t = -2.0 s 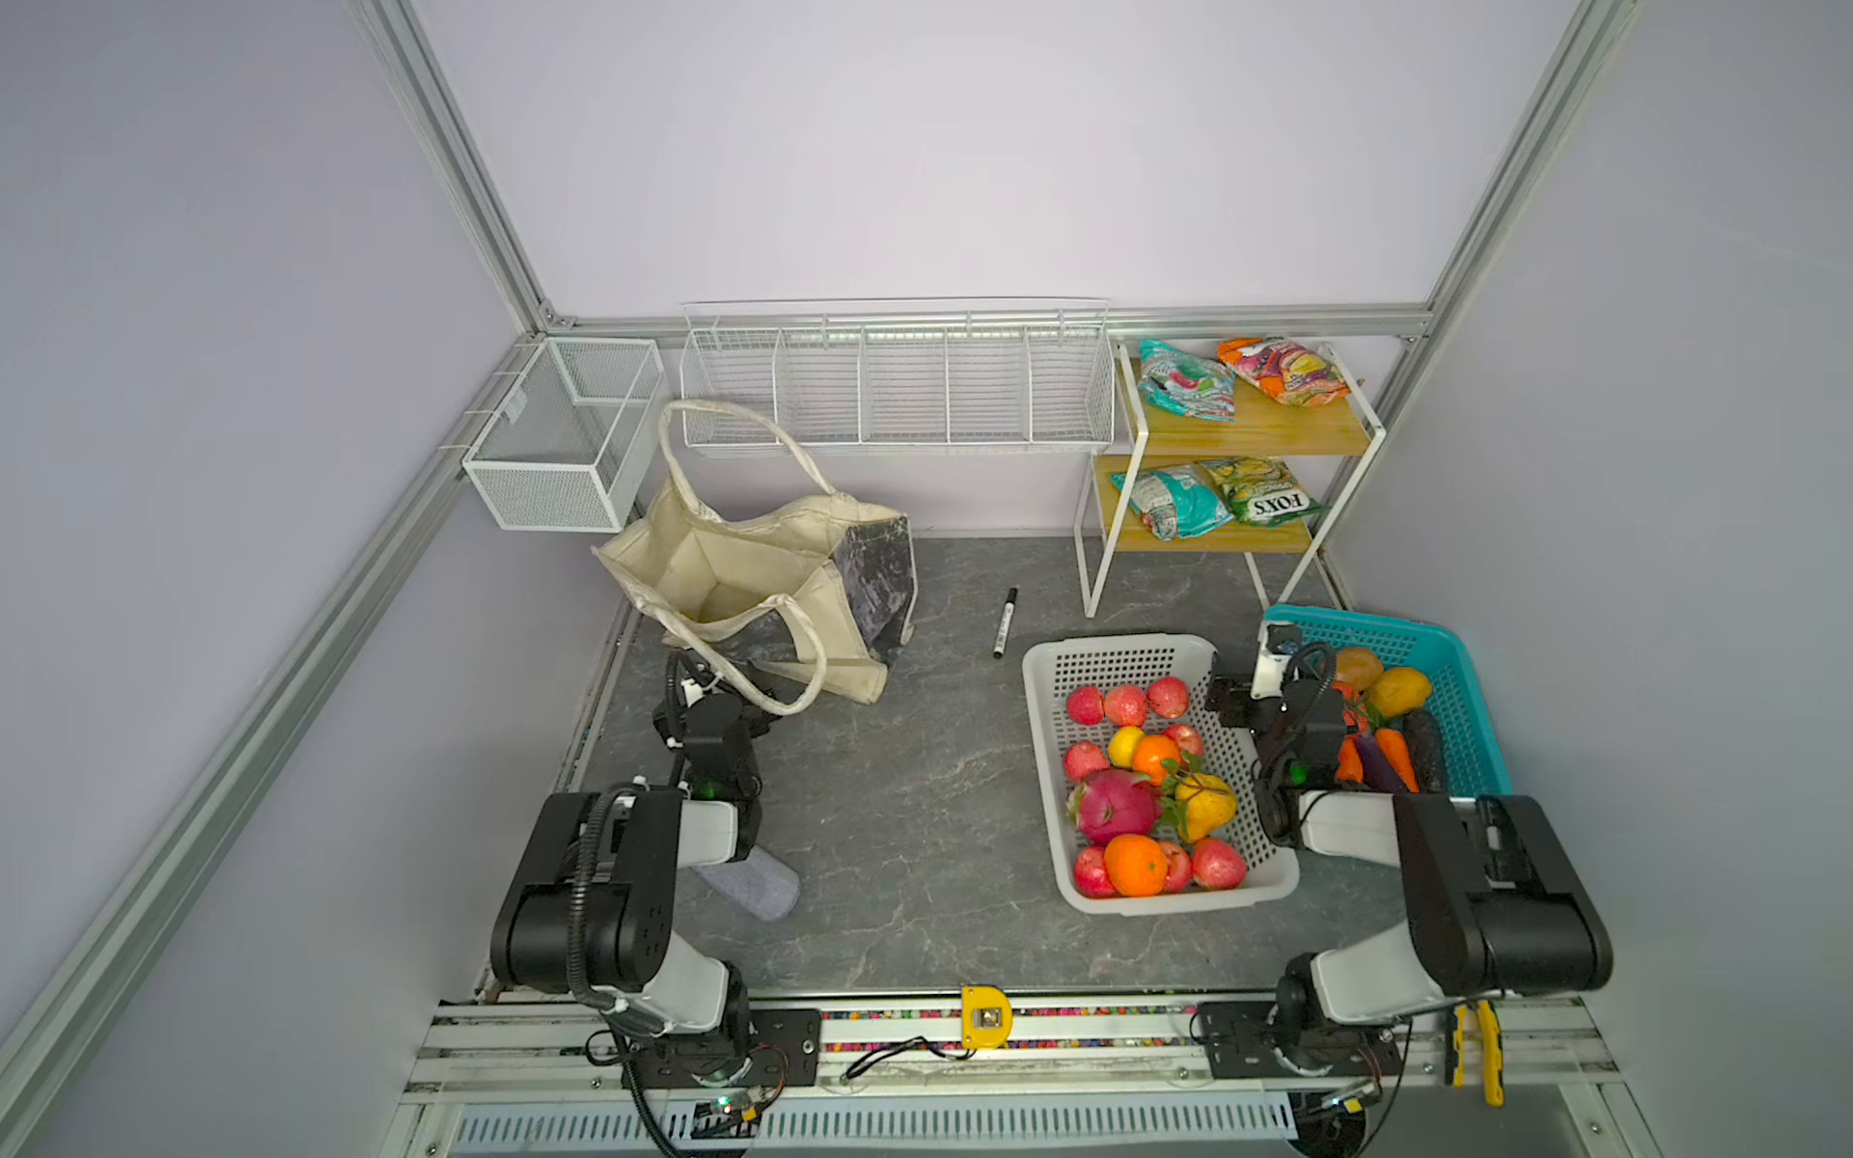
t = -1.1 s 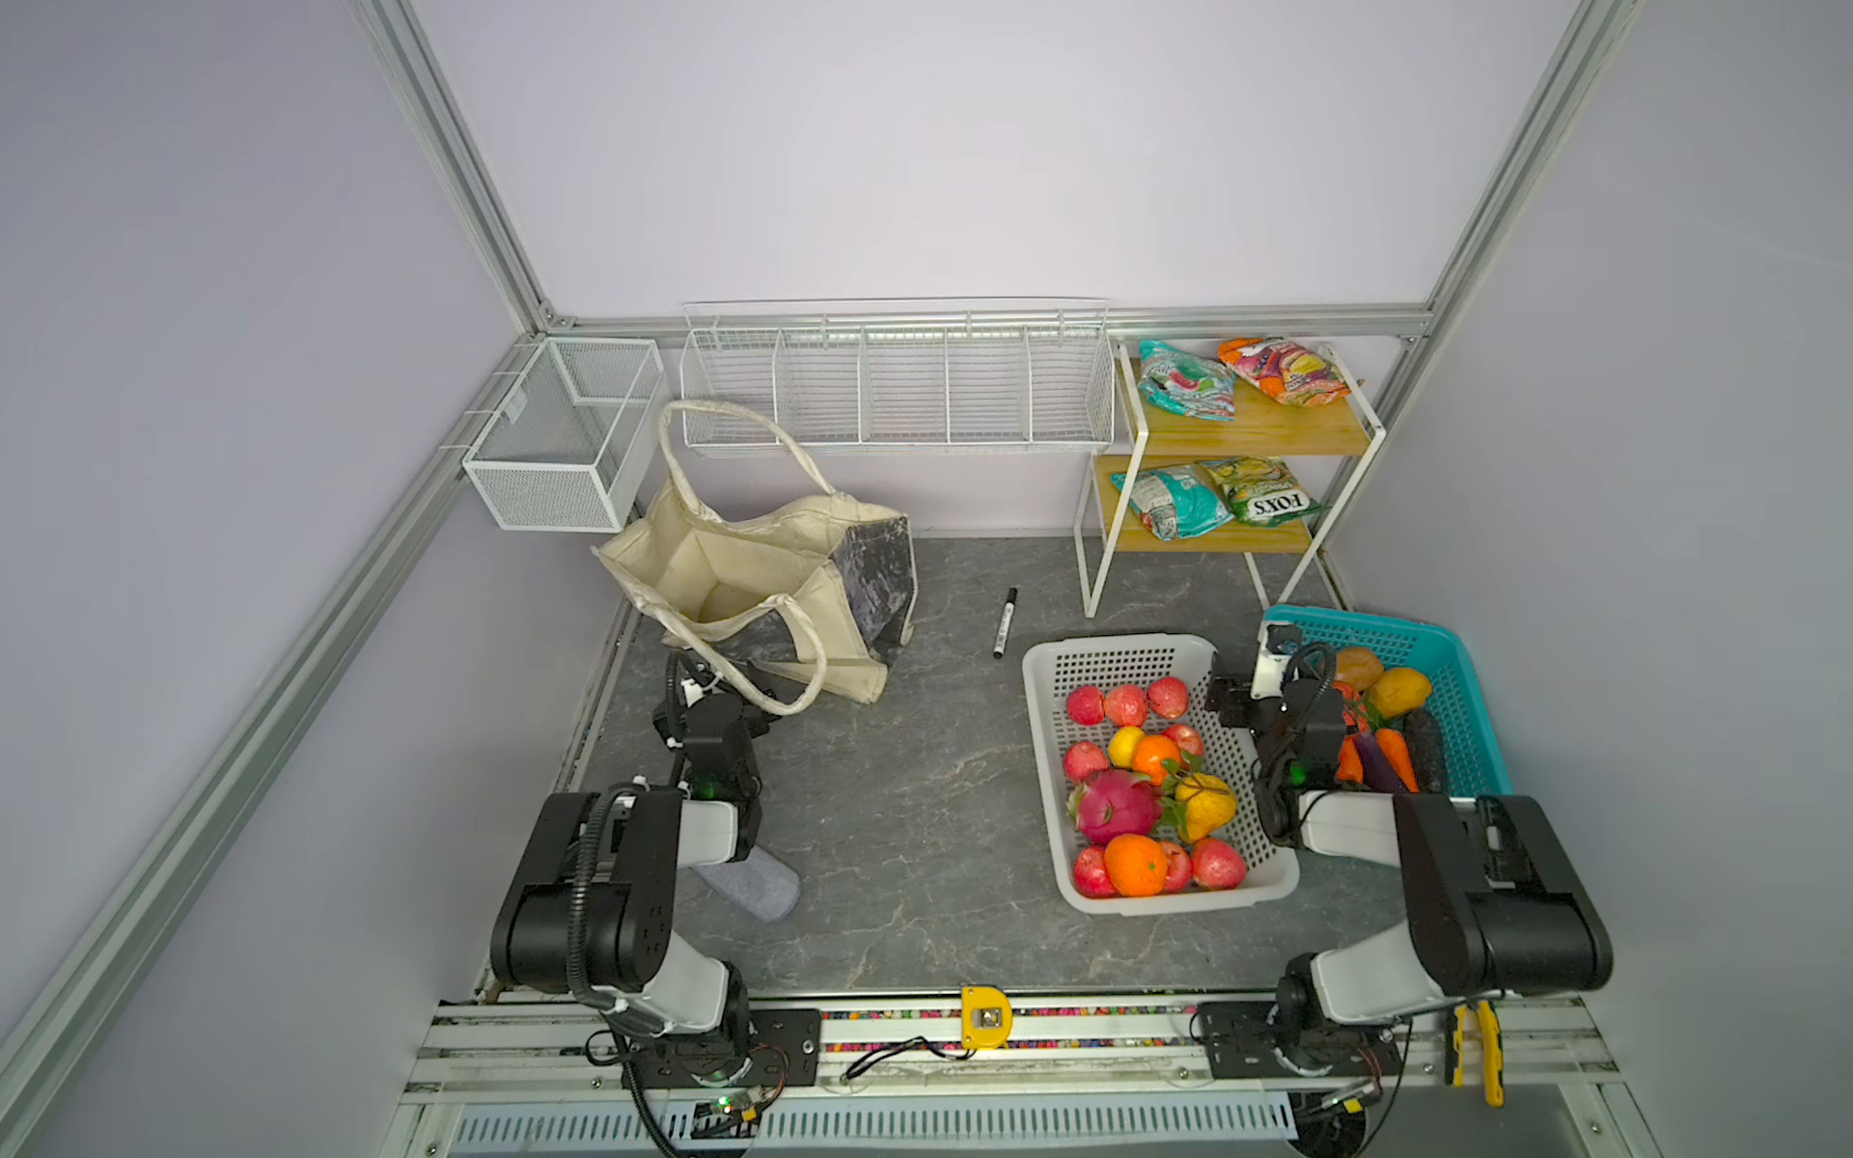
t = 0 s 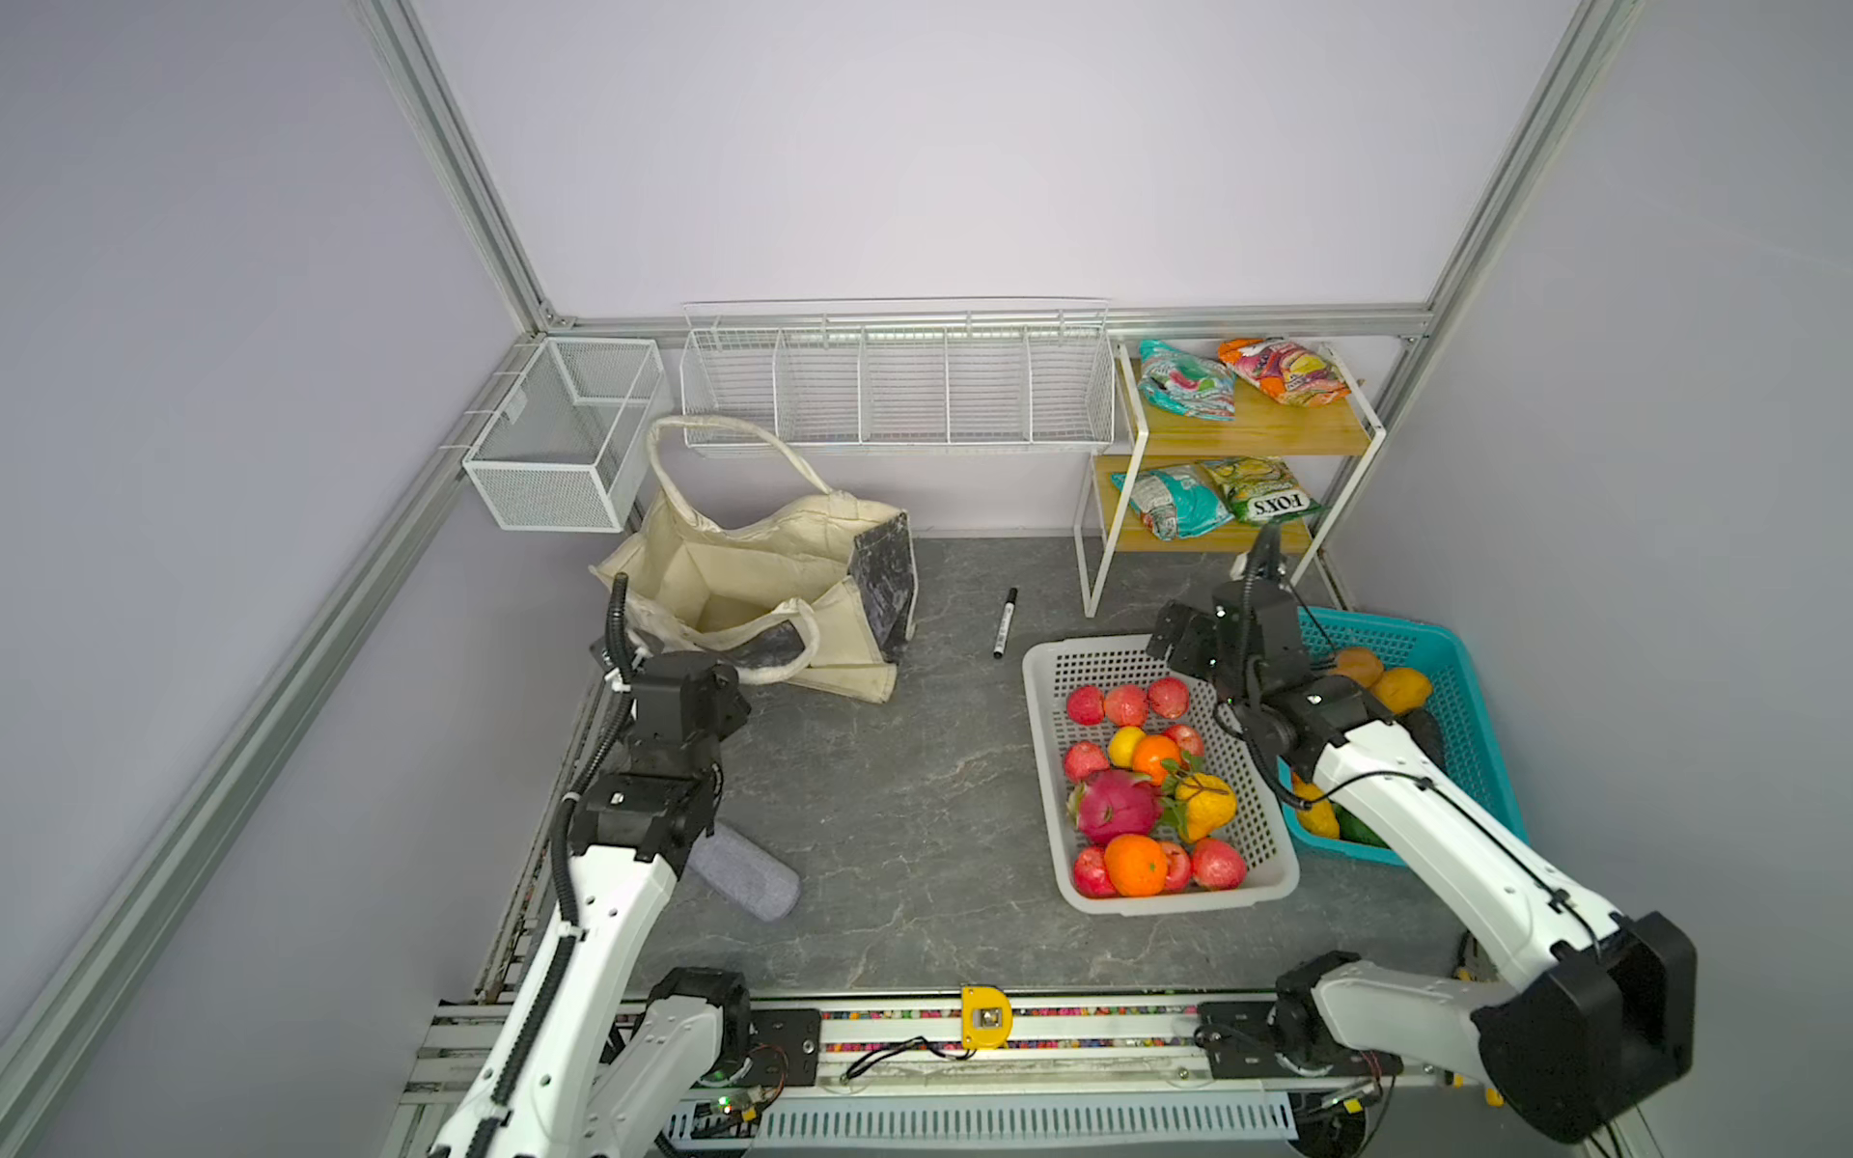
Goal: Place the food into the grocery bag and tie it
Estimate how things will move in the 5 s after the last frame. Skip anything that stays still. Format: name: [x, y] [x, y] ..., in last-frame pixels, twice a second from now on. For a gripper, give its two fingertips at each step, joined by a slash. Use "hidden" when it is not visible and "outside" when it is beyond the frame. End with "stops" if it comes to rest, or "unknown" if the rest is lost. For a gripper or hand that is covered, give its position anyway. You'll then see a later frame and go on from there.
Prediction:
cream canvas tote bag: [773, 588] [767, 593] [767, 588] [766, 592] [764, 602] [764, 605] [764, 605] [766, 605] [787, 613] [849, 655] [875, 699]
robot's left gripper: [660, 714]/[710, 677] [688, 808]/[736, 753] [731, 819]/[787, 764] [780, 815]/[855, 779] [740, 765]/[804, 714] [716, 744]/[720, 669] [724, 712]/[713, 644] [744, 681]/[741, 644] [758, 652]/[758, 651] [812, 683]/[812, 682] [811, 712]/[812, 711]
robot's right gripper: [1159, 614]/[1231, 640] [1113, 641]/[1185, 658] [1094, 613]/[1166, 626] [1078, 607]/[1148, 616] [1057, 594]/[1126, 601] [1050, 582]/[1118, 587] [1047, 581]/[1115, 584] [1065, 588]/[1134, 594] [1092, 597]/[1165, 604] [1056, 585]/[1131, 580] [953, 621]/[1017, 580]

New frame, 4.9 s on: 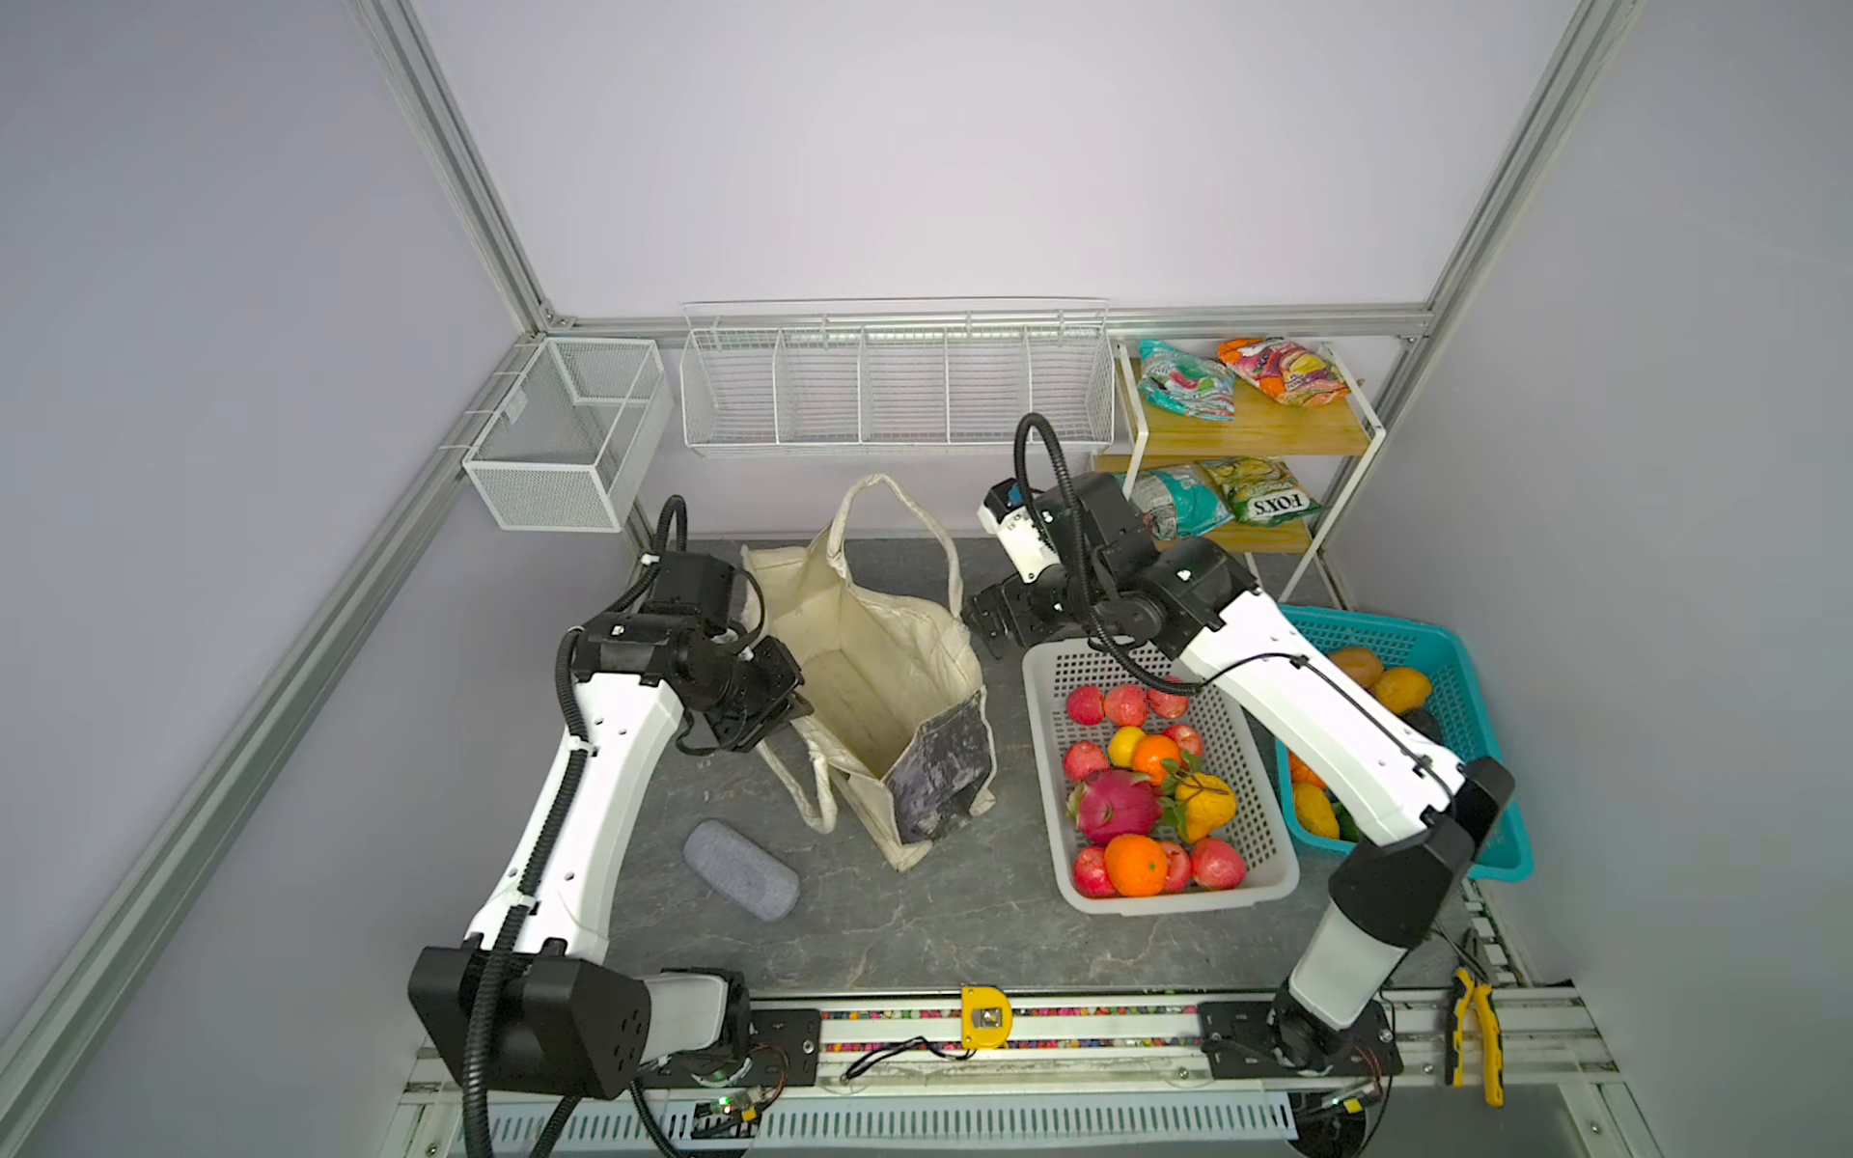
cream canvas tote bag: [874, 698] [877, 706] [877, 707] [877, 709] [890, 667] [904, 680] [904, 710] [901, 740] [899, 731] [898, 729] [896, 750]
robot's left gripper: [810, 711]/[810, 711] [810, 721]/[811, 721] [810, 721]/[811, 721] [801, 717]/[801, 716] [751, 682]/[751, 681] [764, 692]/[764, 691] [777, 735]/[784, 731] [740, 739]/[786, 717] [764, 718]/[765, 718] [735, 703]/[735, 703] [752, 725]/[753, 724]
robot's right gripper: [964, 616]/[1029, 578] [902, 637]/[958, 587] [886, 646]/[940, 599] [895, 627]/[912, 614] [1009, 604]/[1012, 603] [1042, 625]/[1046, 624] [1031, 669]/[1034, 668] [1032, 683]/[1036, 682] [1033, 683]/[1037, 682] [1048, 668]/[1051, 668] [1025, 690]/[1034, 688]

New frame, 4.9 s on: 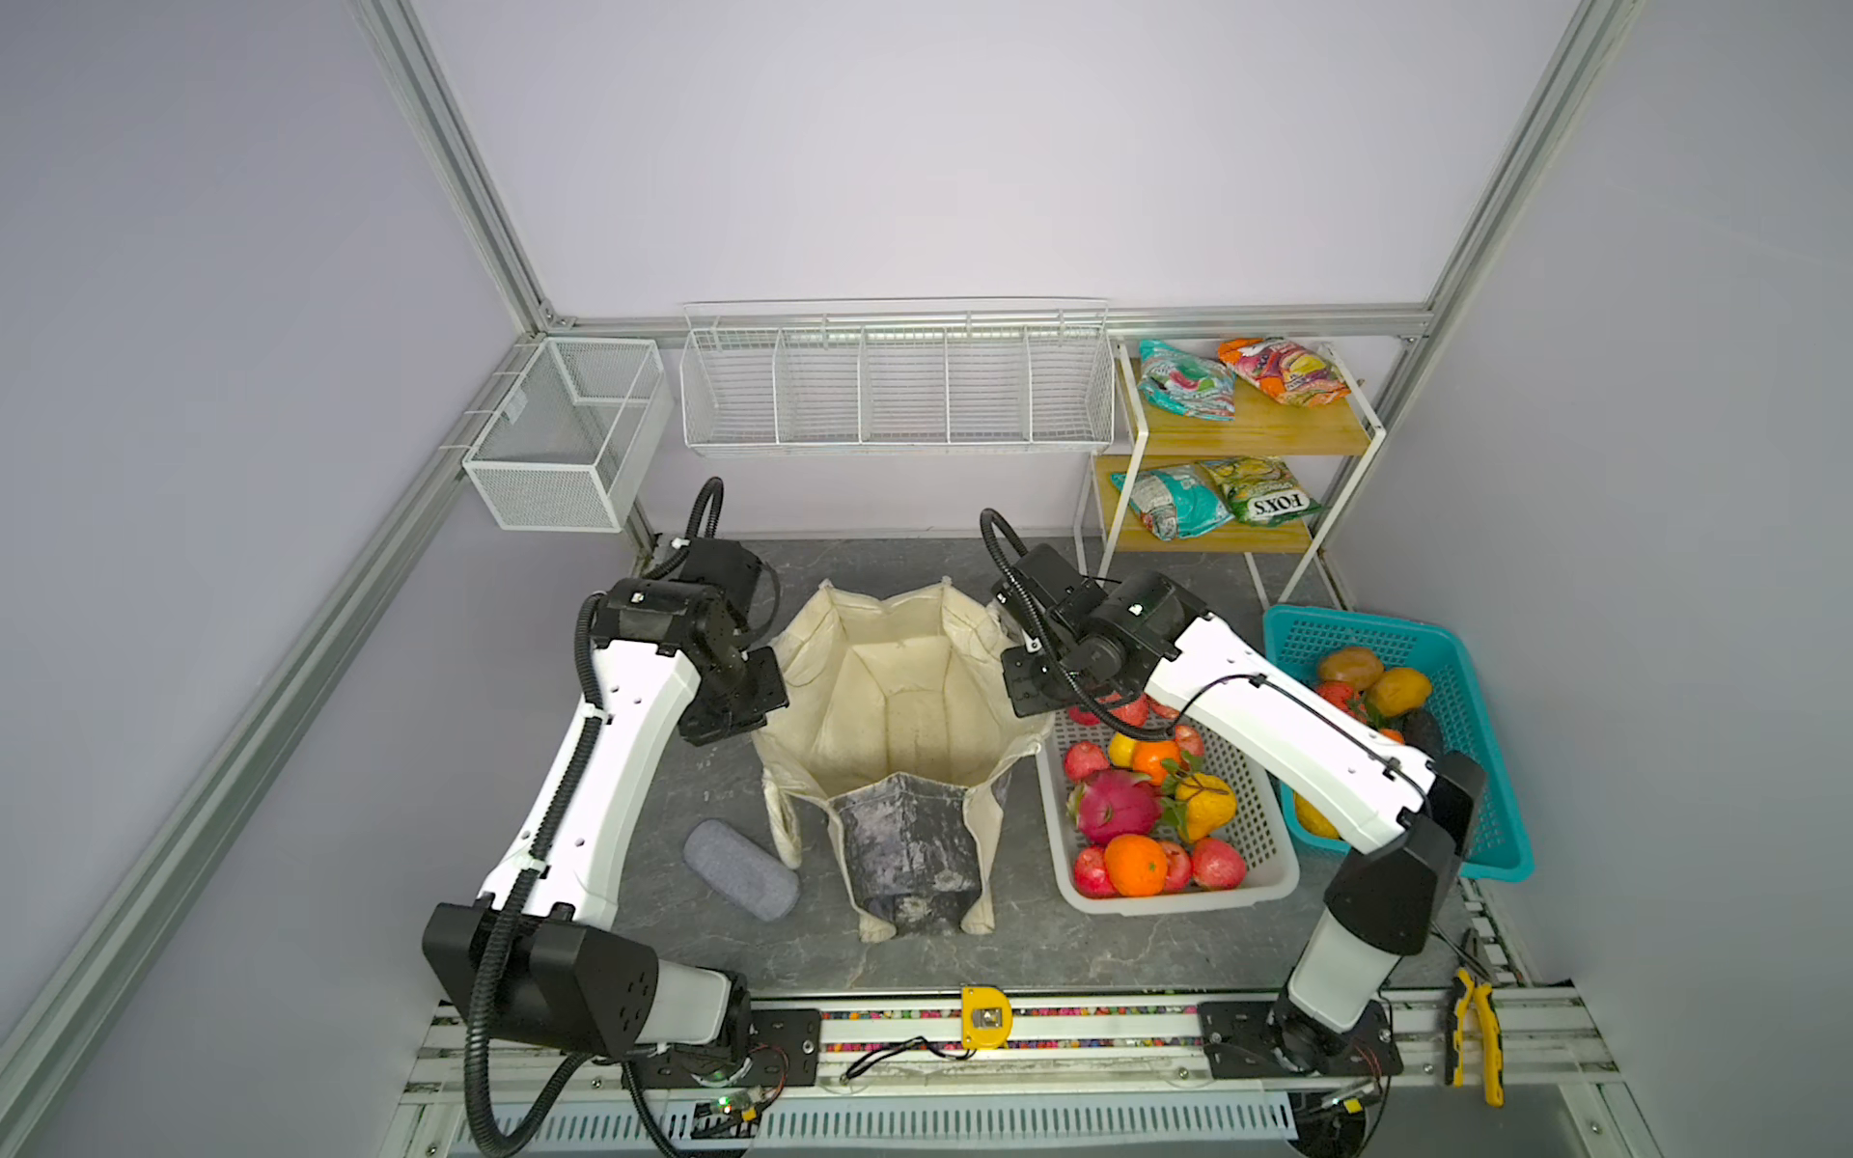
large orange: [1135, 866] [1135, 866] [1135, 866] [1135, 866] [1135, 866] [1135, 866] [1135, 866] [1138, 863] [1085, 723] [951, 666] [870, 699]
robot's right gripper: [1029, 688]/[1033, 687] [996, 688]/[1051, 676] [1047, 605]/[1131, 603] [1138, 758]/[1220, 777] [1118, 832]/[1202, 855] [1104, 838]/[1179, 858] [1100, 853]/[1170, 868] [1112, 857]/[1161, 867] [1102, 667]/[1152, 670] [919, 659]/[962, 643] [846, 712]/[884, 690]

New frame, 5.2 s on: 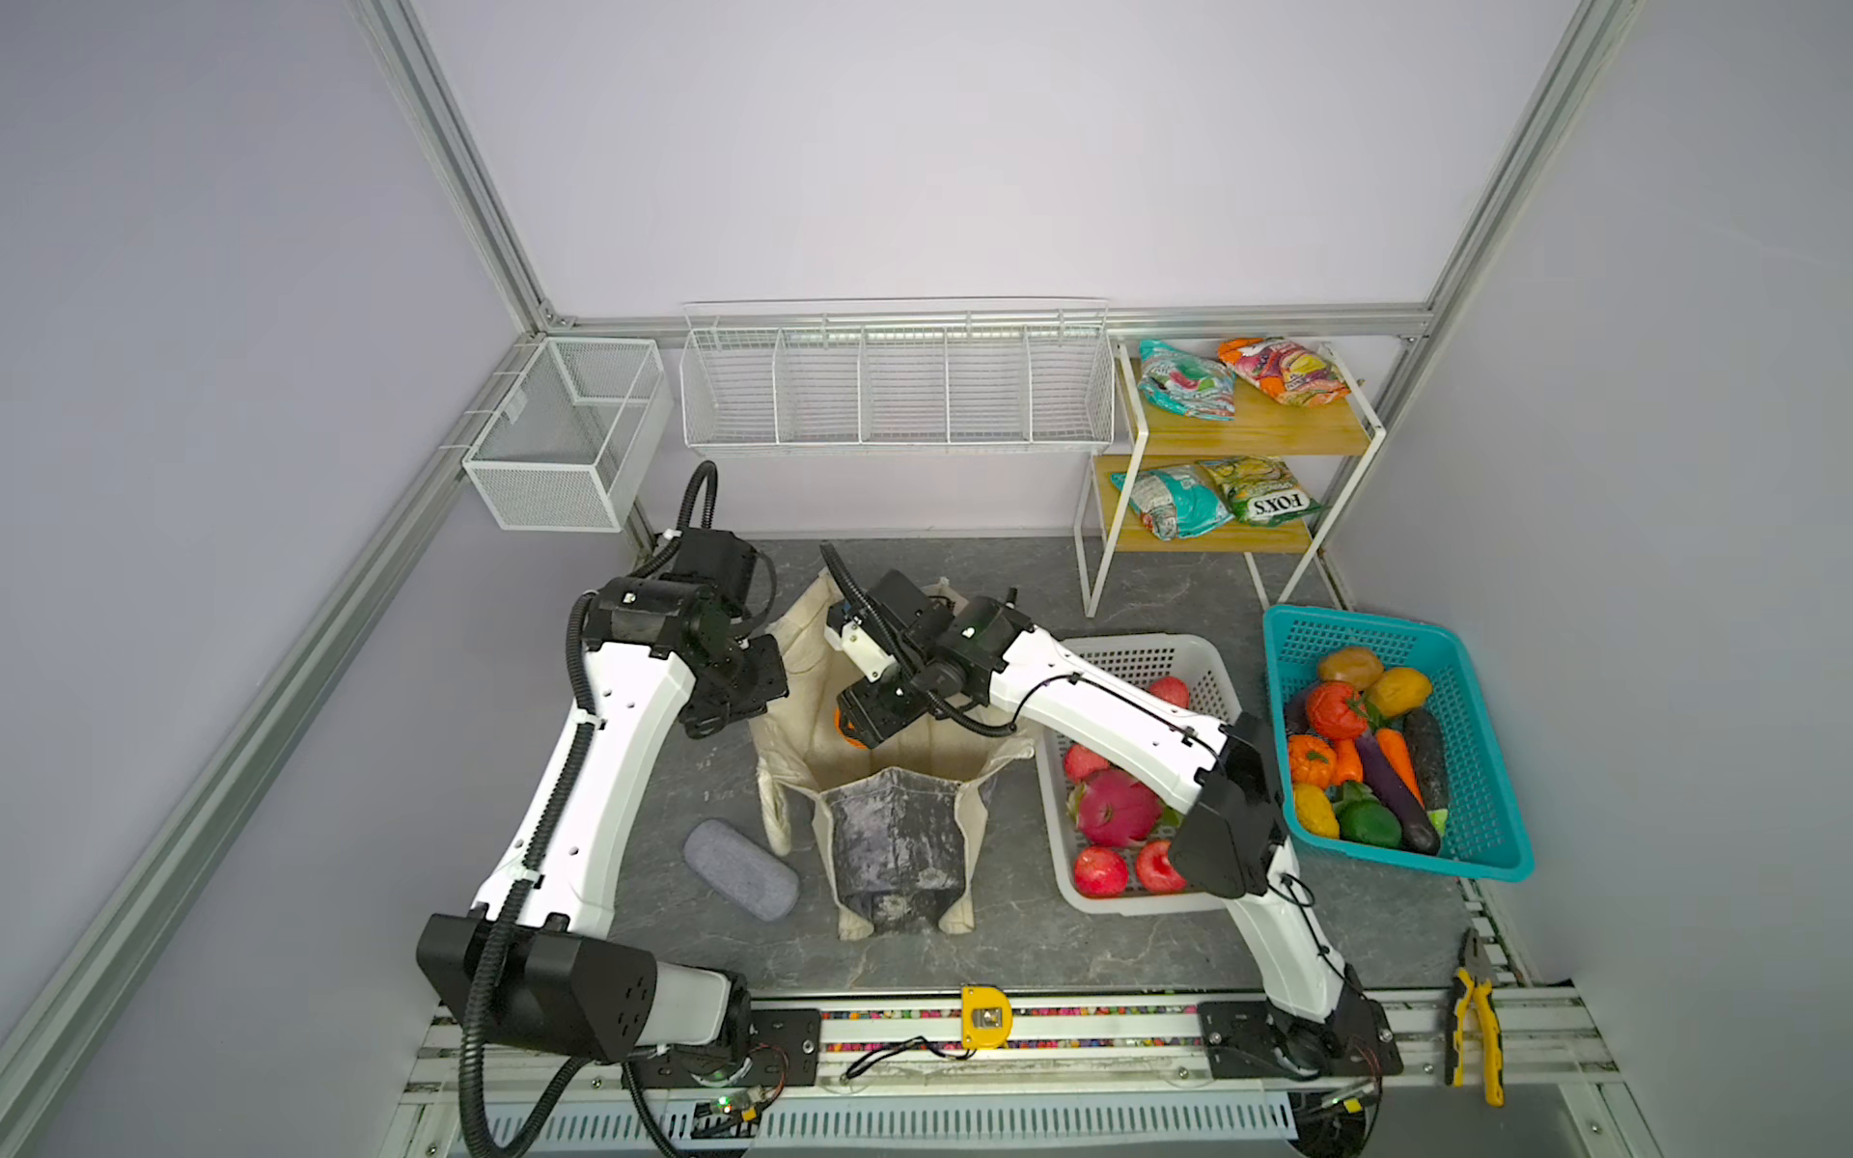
robot's right gripper: [845, 728]/[880, 705] [851, 732]/[885, 709] [862, 748]/[906, 724] [869, 735]/[924, 708] [900, 647]/[965, 617] [1024, 636]/[1092, 615] [1069, 675]/[1139, 666] [1081, 707]/[1150, 709] [1097, 689]/[1157, 696] [1103, 689]/[1158, 713] [1112, 679]/[1170, 711]

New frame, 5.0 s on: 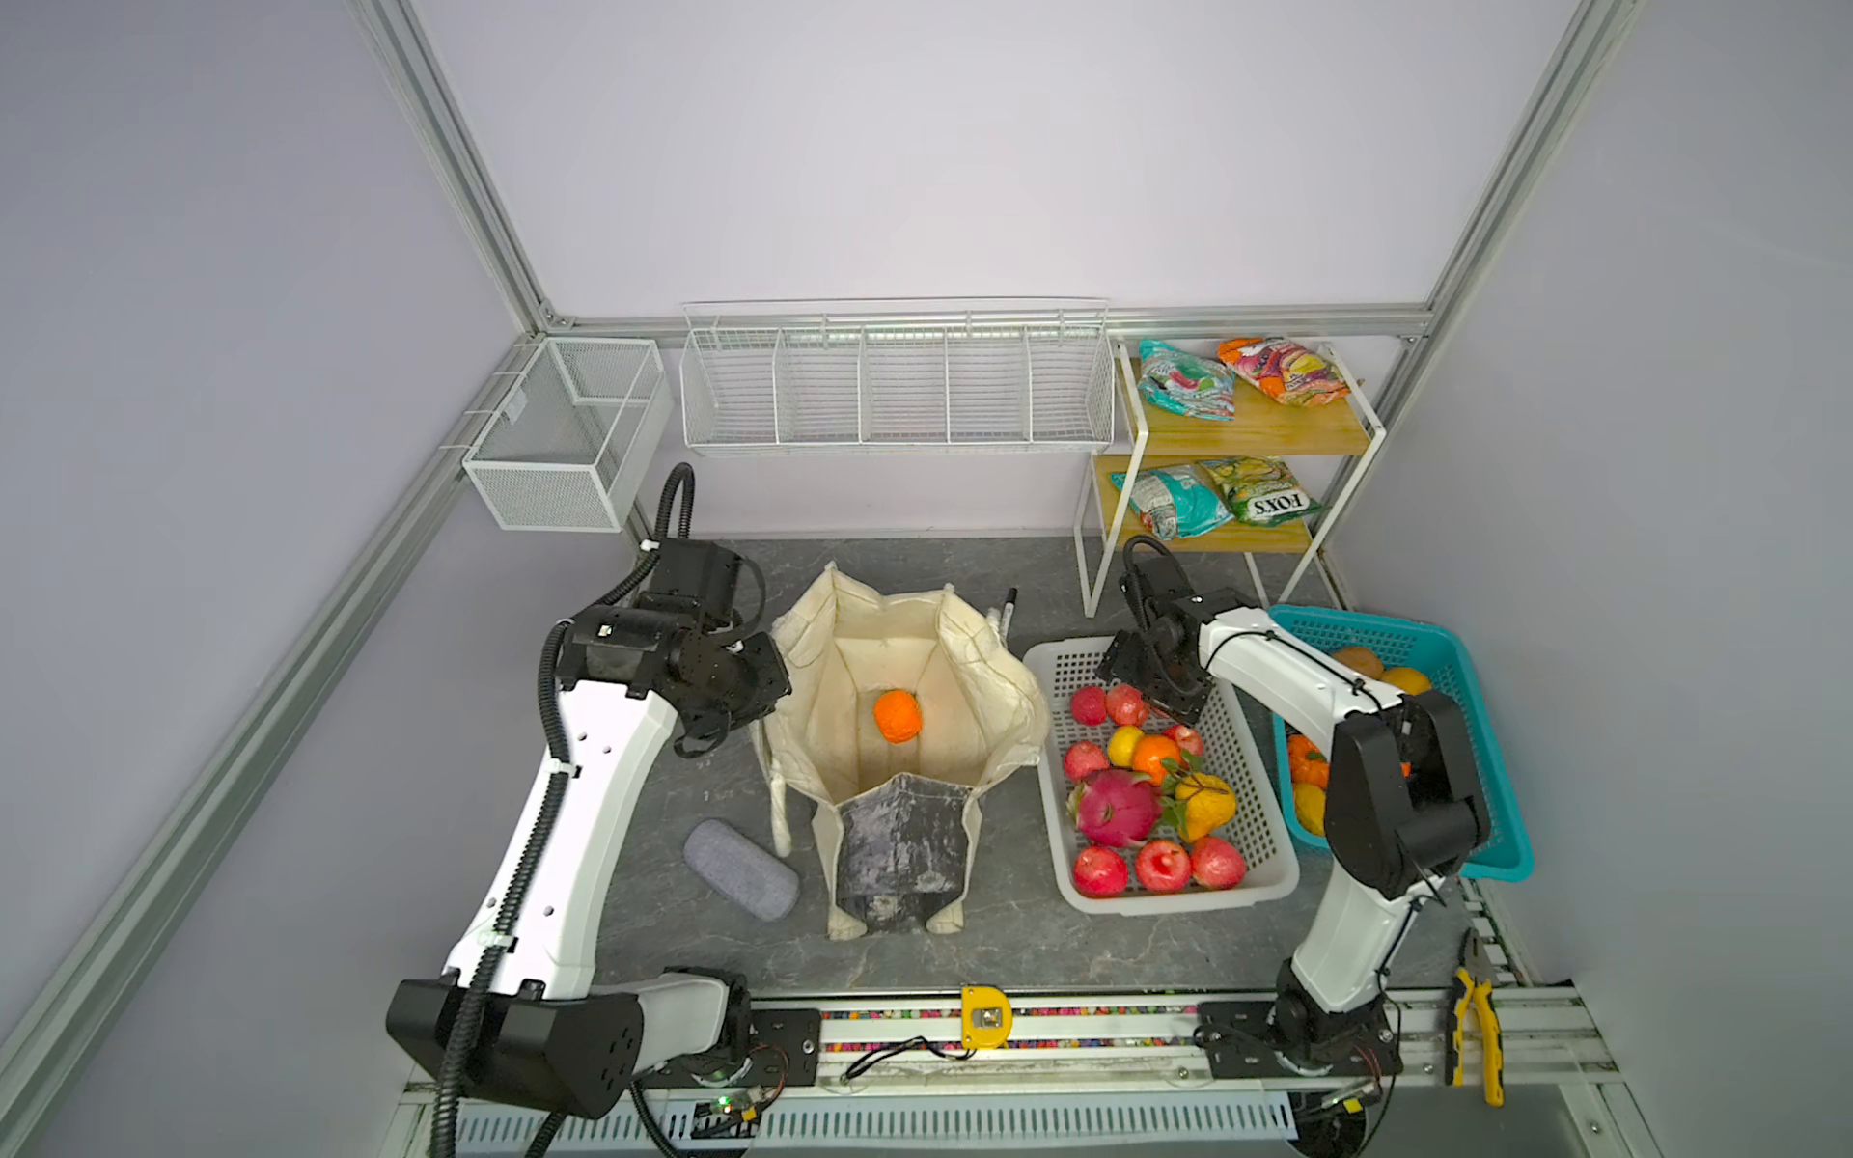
pinkish red apple: [1126, 706] [1126, 706] [1128, 706] [1129, 706] [1046, 656] [939, 631] [881, 700] [874, 741] hidden hidden [900, 753]
robot's right gripper: [1113, 679]/[1170, 711] [1107, 685]/[1161, 719] [1110, 687]/[1150, 713] [1116, 687]/[1150, 710] [1087, 625]/[1125, 642] [913, 639]/[950, 625] [863, 711]/[893, 692] [858, 753]/[886, 729] [876, 749]/[903, 728] [871, 754]/[909, 727] [860, 729]/[909, 694]

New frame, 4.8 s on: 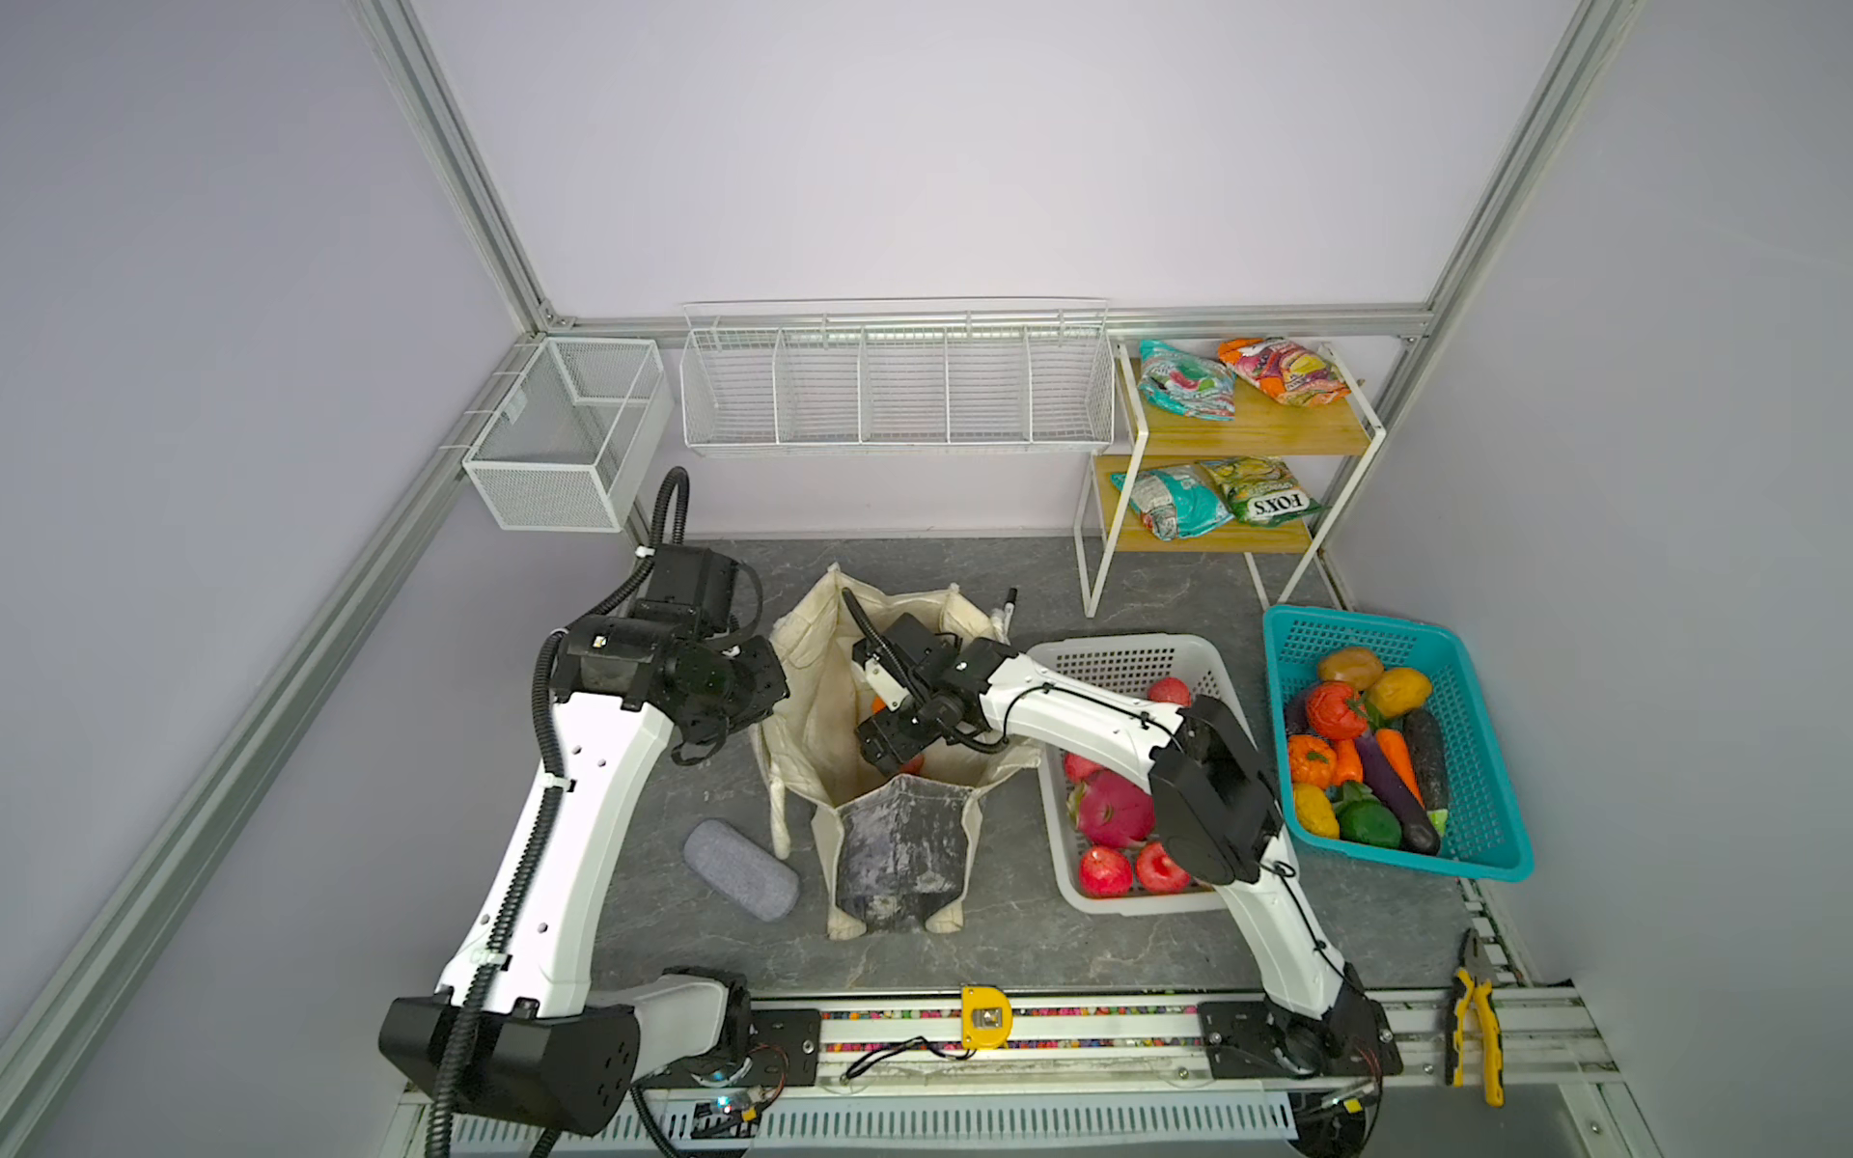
robot's right gripper: [864, 754]/[913, 720] [856, 674]/[908, 635] [940, 563]/[1012, 526] [1079, 592]/[1156, 592] [1136, 649]/[1206, 680] [1139, 709]/[1196, 770] [1167, 741]/[1215, 800] [1207, 775]/[1255, 829] [1203, 777]/[1253, 826] [1211, 794]/[1260, 837] [1203, 801]/[1251, 839]

